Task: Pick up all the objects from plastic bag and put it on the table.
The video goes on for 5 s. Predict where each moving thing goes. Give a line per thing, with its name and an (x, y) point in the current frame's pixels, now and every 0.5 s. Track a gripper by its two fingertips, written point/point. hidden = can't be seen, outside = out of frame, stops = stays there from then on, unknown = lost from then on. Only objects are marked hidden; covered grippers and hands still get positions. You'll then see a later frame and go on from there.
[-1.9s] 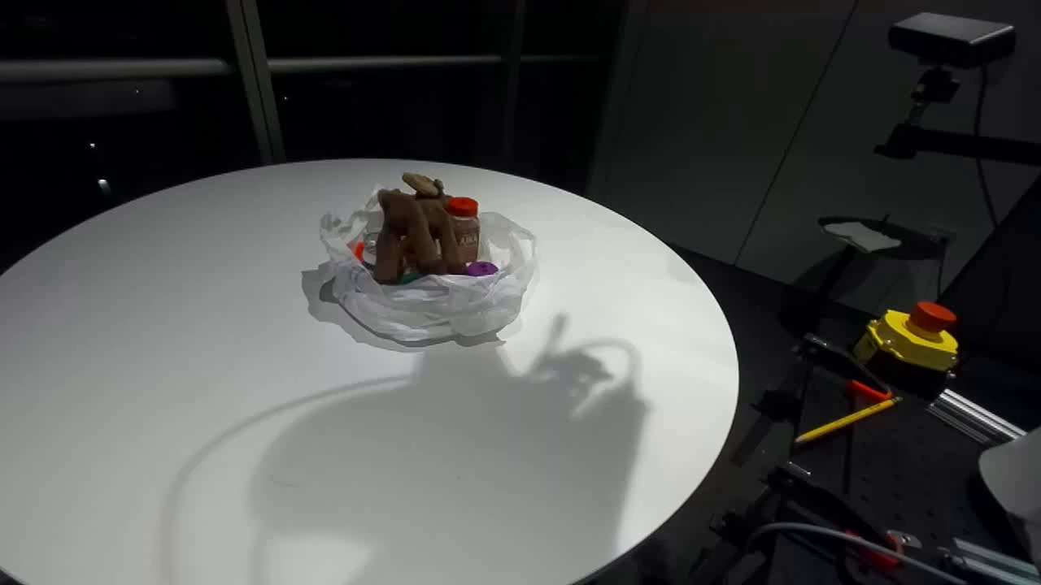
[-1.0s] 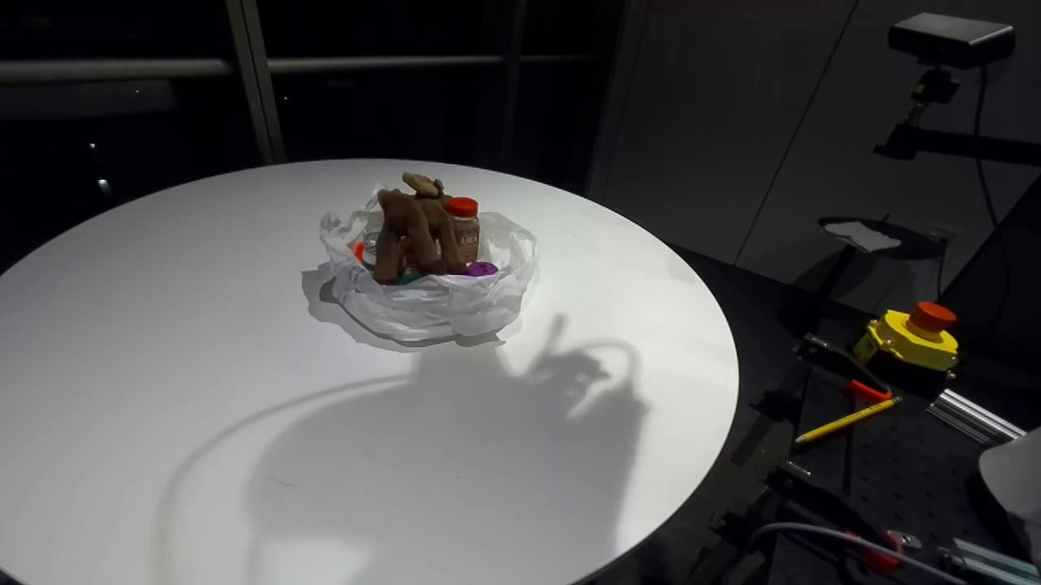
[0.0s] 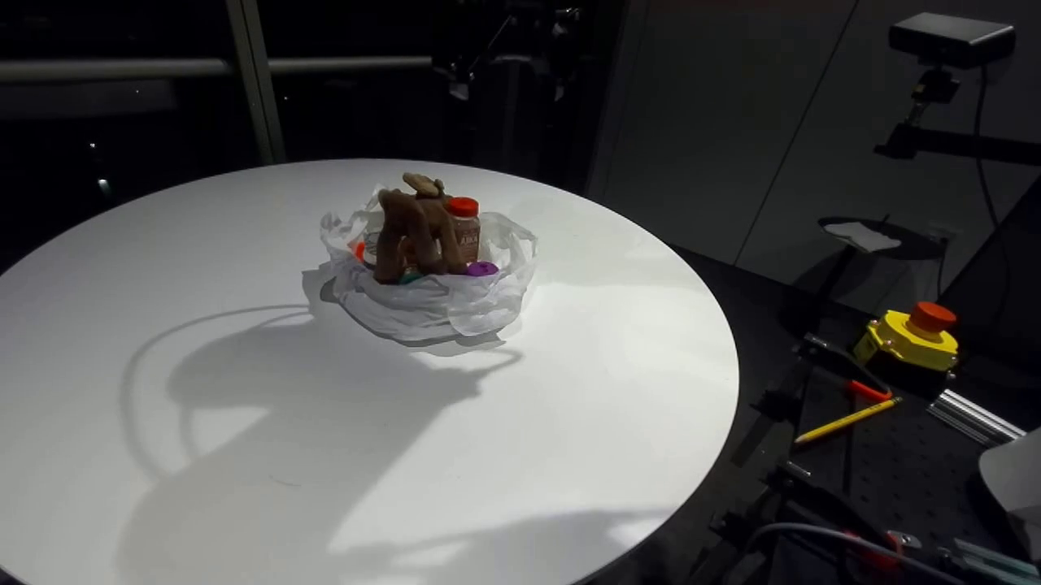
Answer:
brown plush animal: (418, 229) (418, 229) (418, 229) (417, 231) (407, 190) (478, 96) (604, 129) (617, 213) (593, 219) (563, 239) (563, 239)
gripper: (542, 123)/(473, 126) (473, 192)/(401, 197) (444, 200)/(376, 207) (421, 217)/(383, 224) (410, 173)/(398, 175) (473, 64)/(463, 66) (609, 111)/(601, 115) (615, 196)/(608, 200) (595, 194)/(580, 204) (547, 138)/(503, 159) (495, 176)/(443, 192)

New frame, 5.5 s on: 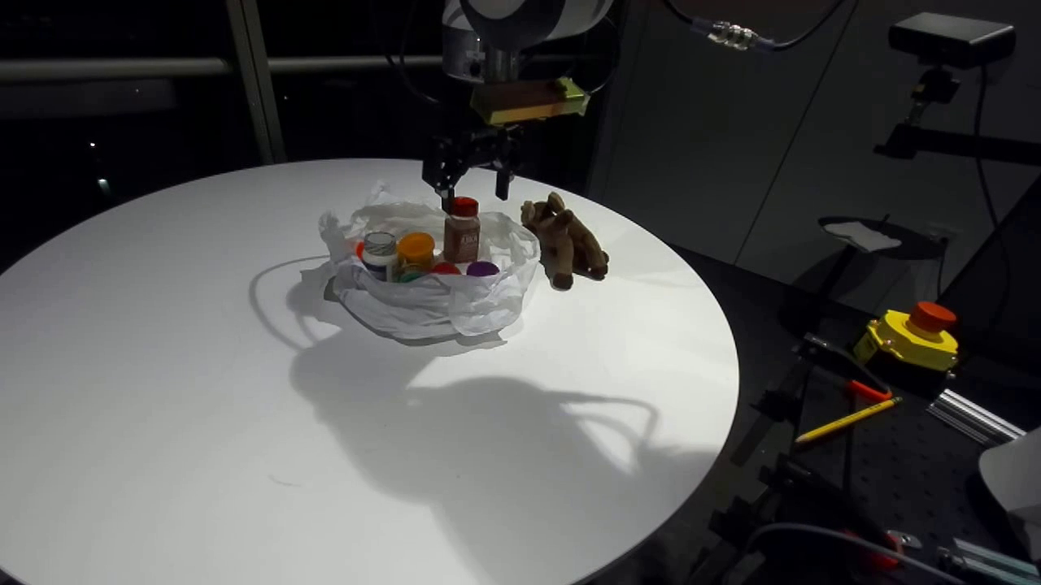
spice jar with red lid: (462, 232) (462, 232) (464, 232) (517, 213) (570, 194) (615, 192) (623, 259) (628, 294) stops
gripper: (500, 197)/(451, 211) (495, 201)/(448, 214) (481, 209)/(454, 217) (488, 167)/(463, 172) (564, 107)/(539, 112) (636, 171)/(615, 180) (648, 264)/(630, 278) (638, 260)/(616, 276) (630, 219)/(591, 241) (539, 179)/(498, 204) (448, 246)/(410, 288)

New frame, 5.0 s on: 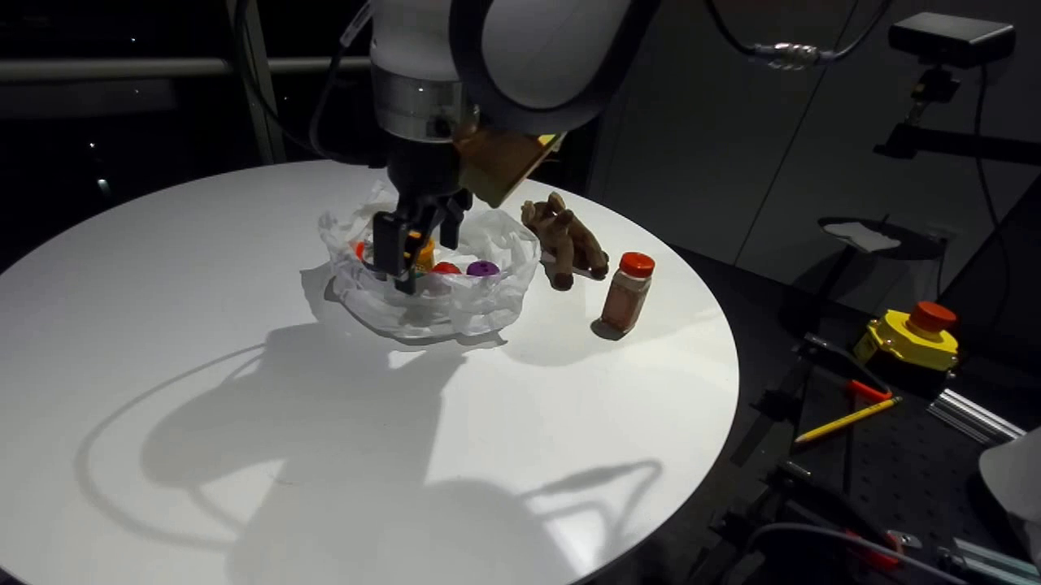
white pill bottle: (381, 262) (381, 262) (381, 262) (381, 262) (381, 262) (381, 262) (381, 262) (381, 262) (383, 240) (419, 183) (511, 186)
gripper: (448, 246)/(410, 288) (399, 196)/(352, 228) (412, 197)/(369, 225) (412, 201)/(370, 228) (403, 209)/(359, 236) (404, 221)/(360, 249) (409, 231)/(367, 260) (397, 238)/(371, 256) (392, 225)/(372, 238) (425, 144)/(403, 154) (526, 127)/(506, 138)

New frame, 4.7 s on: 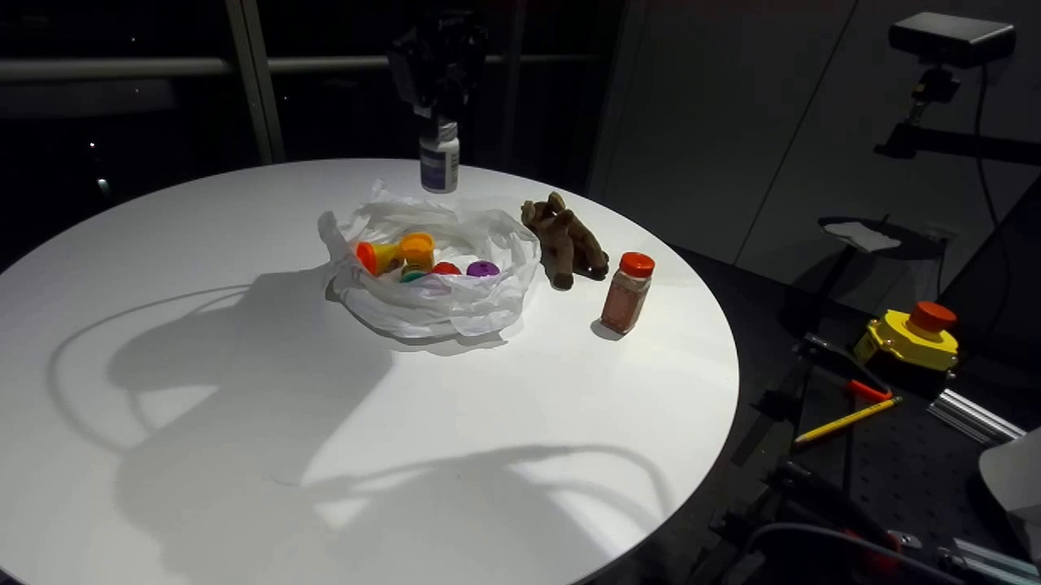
white pill bottle: (439, 158) (547, 200) (561, 249) (566, 282) stops
yellow tub with orange lid: (416, 255) (416, 255) (416, 255) (416, 255) (416, 255) (416, 255) (416, 255) (416, 255) (418, 255) (420, 255) (425, 234)
gripper: (452, 125)/(431, 135) (561, 158)/(543, 170) (577, 241)/(562, 256) (583, 259)/(568, 273) (581, 258)/(562, 272) (567, 215)/(526, 234) (504, 204)/(460, 226) (462, 245)/(418, 273) (442, 234)/(399, 260) (432, 239)/(400, 259) (430, 217)/(406, 232)

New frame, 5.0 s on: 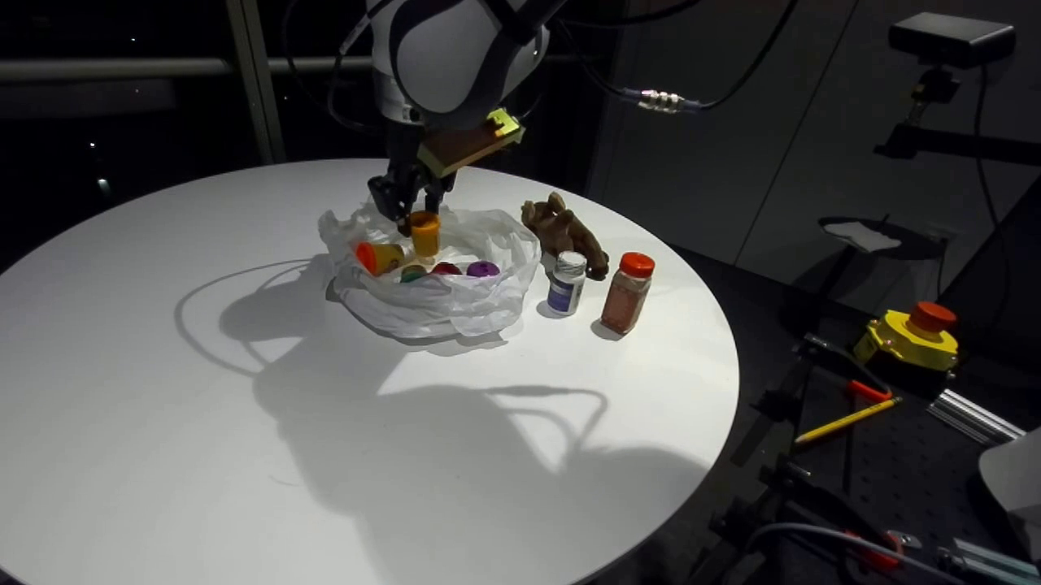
yellow tub with orange lid: (425, 234) (429, 165) (445, 259) (425, 383) (416, 400) (415, 385) stops
gripper: (430, 217)/(406, 232) (435, 143)/(406, 156) (449, 236)/(418, 261) (415, 361)/(378, 399) (418, 374)/(385, 408) (419, 339)/(378, 375) (411, 280)/(348, 321) (414, 246)/(362, 290) (415, 211)/(380, 251) (431, 198)/(411, 230) (452, 224)/(438, 254)

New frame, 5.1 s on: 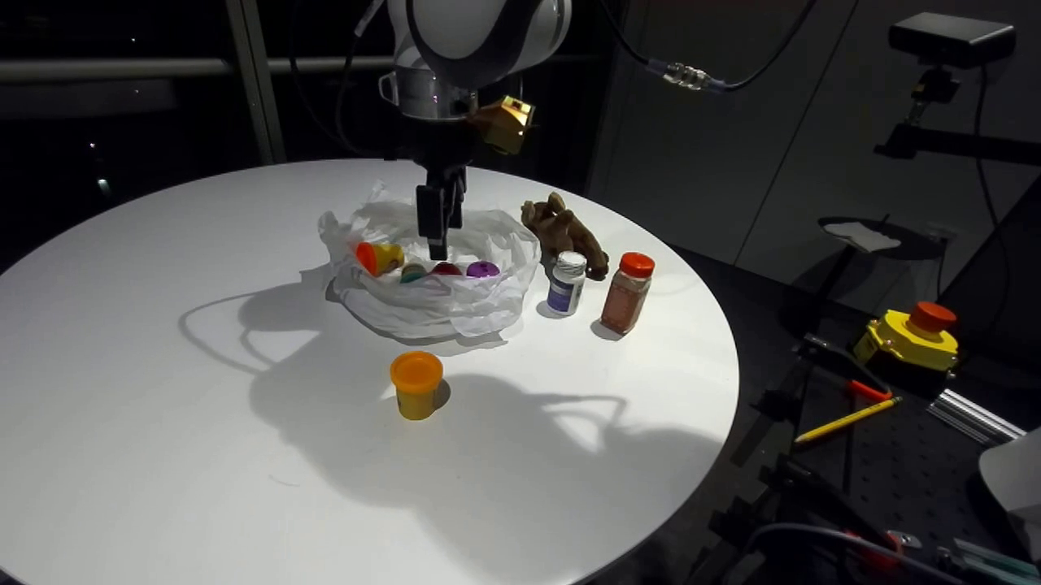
red toy strawberry: (446, 275) (446, 275) (446, 275) (449, 274) (453, 273) (454, 273) (454, 273) (460, 273) (464, 269) (466, 222) (467, 161)
gripper: (454, 227)/(441, 257) (458, 243)/(435, 270) (458, 247)/(429, 272) (454, 271)/(432, 290) (439, 263)/(434, 267) (444, 232)/(431, 242) (463, 250)/(434, 276) (473, 260)/(448, 285) (474, 269)/(458, 284) (466, 218)/(448, 231) (491, 148)/(471, 160)

